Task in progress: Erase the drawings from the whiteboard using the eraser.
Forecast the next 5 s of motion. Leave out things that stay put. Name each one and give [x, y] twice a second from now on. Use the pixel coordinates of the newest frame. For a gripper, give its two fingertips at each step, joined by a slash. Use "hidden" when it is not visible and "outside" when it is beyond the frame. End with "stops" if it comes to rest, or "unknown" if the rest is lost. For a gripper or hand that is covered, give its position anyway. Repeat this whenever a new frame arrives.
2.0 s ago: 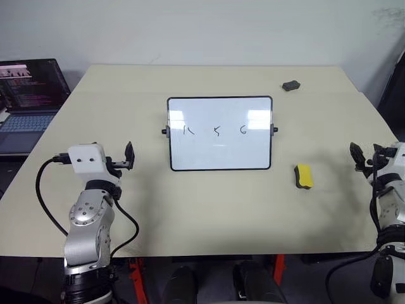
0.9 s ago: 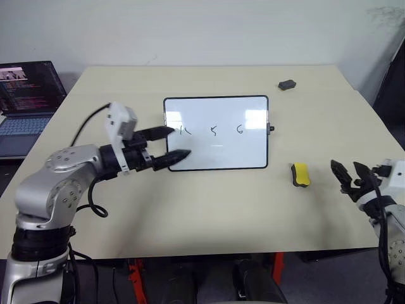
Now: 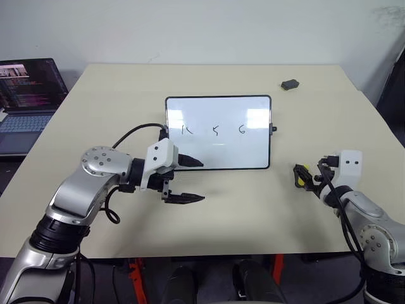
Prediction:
yellow and black eraser: [303, 176] [303, 176] [303, 176] [304, 176] [304, 170] [304, 162] [267, 124] [248, 121] [237, 154] [249, 122] [248, 137]
left gripper: [204, 165]/[206, 198] [207, 164]/[208, 196] [209, 161]/[210, 194] [208, 163]/[210, 196] [201, 161]/[205, 192] [189, 158]/[199, 186] [187, 140]/[203, 162] [184, 132]/[202, 154] [182, 133]/[199, 155] [171, 139]/[189, 158] [171, 139]/[189, 158]
right gripper: [296, 165]/[318, 164] [290, 166]/[312, 165] [290, 166]/[313, 165] [292, 168]/[311, 166] [294, 162]/[310, 162] [294, 155]/[311, 156] [256, 118]/[274, 116] [239, 117]/[254, 114] [227, 151]/[241, 146] [240, 118]/[256, 114] [238, 133]/[254, 129]

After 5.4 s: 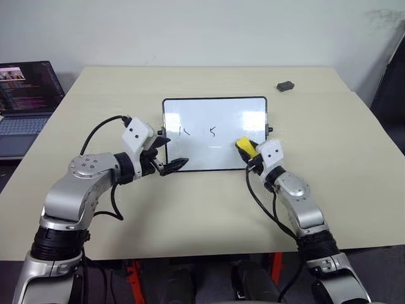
yellow and black eraser: [247, 149] [240, 121] [219, 125] [215, 125] [217, 121] [216, 116] [204, 120] [192, 123] [187, 121] [193, 136] [198, 132]
left gripper: [171, 140]/[189, 159] [161, 137]/[182, 153] [155, 140]/[176, 156] [150, 141]/[171, 156] [143, 141]/[166, 156] [137, 141]/[161, 154] [139, 141]/[163, 154] [142, 141]/[165, 154] [144, 143]/[166, 156] stops
right gripper: [236, 144]/[252, 141] [229, 116]/[246, 113] [209, 124]/[224, 118] [205, 123]/[221, 117] [206, 118]/[222, 112] [204, 112]/[221, 107] [193, 118]/[208, 111] [183, 124]/[196, 116] [179, 122]/[192, 113] [185, 138]/[197, 129] [190, 134]/[202, 125]

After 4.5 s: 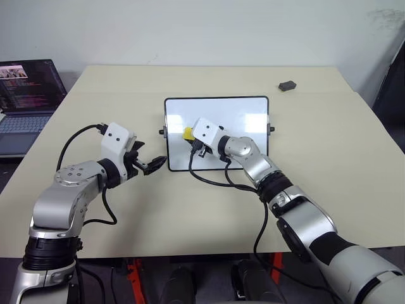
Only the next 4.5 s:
yellow and black eraser: [193, 136] [198, 132] [197, 144] [197, 111] [187, 143] [261, 134] [276, 149] [292, 164] [304, 176] [307, 179]
left gripper: [145, 143]/[167, 156] [147, 143]/[169, 157] [149, 144]/[170, 157] [153, 143]/[174, 156] [155, 141]/[177, 154] [187, 139]/[204, 160] [206, 148]/[219, 172] [226, 156]/[235, 184] [240, 163]/[246, 192] [181, 156]/[201, 172]
right gripper: [185, 138]/[197, 129] [190, 134]/[202, 125] [189, 147]/[201, 138] [189, 113]/[201, 104] [178, 146]/[190, 136] [249, 131]/[266, 128] [265, 145]/[282, 141] [280, 159]/[297, 155] [290, 168]/[313, 165] [288, 177]/[314, 174]

